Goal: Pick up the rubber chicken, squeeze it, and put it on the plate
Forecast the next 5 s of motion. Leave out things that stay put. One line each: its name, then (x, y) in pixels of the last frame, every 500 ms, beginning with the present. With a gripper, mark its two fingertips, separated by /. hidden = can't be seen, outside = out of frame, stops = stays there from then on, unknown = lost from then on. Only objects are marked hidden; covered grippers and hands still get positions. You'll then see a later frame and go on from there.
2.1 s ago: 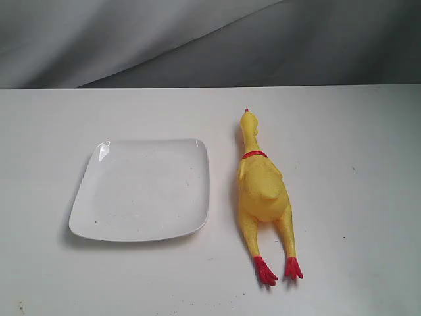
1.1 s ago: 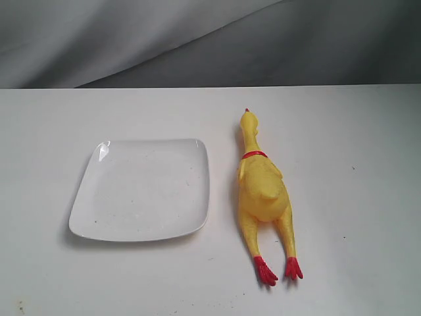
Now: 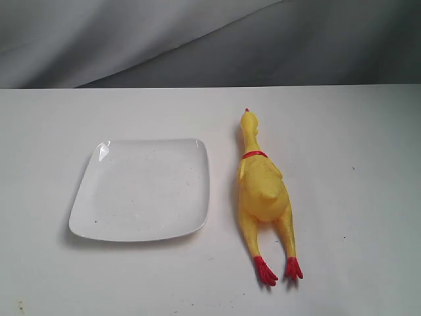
yellow rubber chicken: (264, 194) (264, 194) (263, 194) (262, 188) (268, 158) (261, 139) (225, 147) (219, 138) (206, 132) (186, 127) (170, 131)
robot's left gripper: outside outside outside outside outside outside outside outside outside (46, 121)/(78, 212) (107, 125)/(122, 209)
robot's right gripper: outside (324, 176)/(324, 176) (276, 230)/(298, 210) (280, 235)/(290, 226) (325, 162)/(331, 156) (350, 159)/(354, 149) (315, 163)/(318, 154) (310, 163)/(312, 154) (290, 181)/(293, 173) (267, 182)/(270, 176) (246, 171)/(249, 165)

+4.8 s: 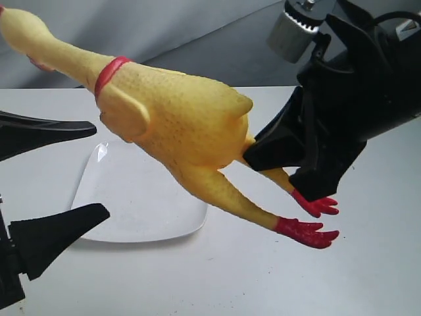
yellow rubber chicken: (172, 124) (164, 144) (160, 157) (161, 158) (163, 158) (165, 158) (166, 164) (167, 169) (166, 164) (163, 164) (162, 167)
robot's left gripper: (97, 131)/(109, 209) (102, 116)/(120, 198) (116, 119)/(126, 193) (112, 107)/(126, 171) (124, 129)/(131, 163) (122, 132)/(129, 160) (112, 104)/(133, 184) (132, 148)/(138, 183) (129, 133)/(140, 199) (125, 128)/(138, 199) (128, 145)/(134, 178)
robot's right gripper: (250, 161)/(253, 154) (235, 184)/(238, 178) (231, 191)/(233, 185) (231, 195)/(234, 189) (233, 197)/(235, 191) (232, 197)/(235, 191) (232, 196)/(235, 191) (237, 198)/(239, 193) (234, 190)/(236, 185) stops

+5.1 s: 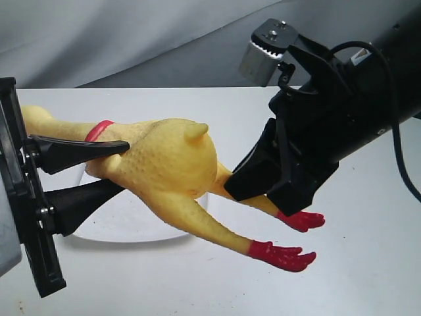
yellow rubber chicken: (162, 167) (160, 166) (160, 164) (157, 155) (161, 111) (159, 171) stops
robot's left gripper: (128, 145)/(134, 178) (121, 118)/(139, 198) (126, 140)/(134, 172) (117, 119)/(135, 183) outside/(0, 43) outside outside stops
robot's right gripper: (231, 191)/(234, 186) (231, 191)/(233, 186) (231, 191)/(233, 186) (228, 179)/(230, 175) (212, 137)/(215, 134) (200, 189)/(203, 186) (204, 186)/(218, 168) (260, 11)/(260, 11) outside outside outside

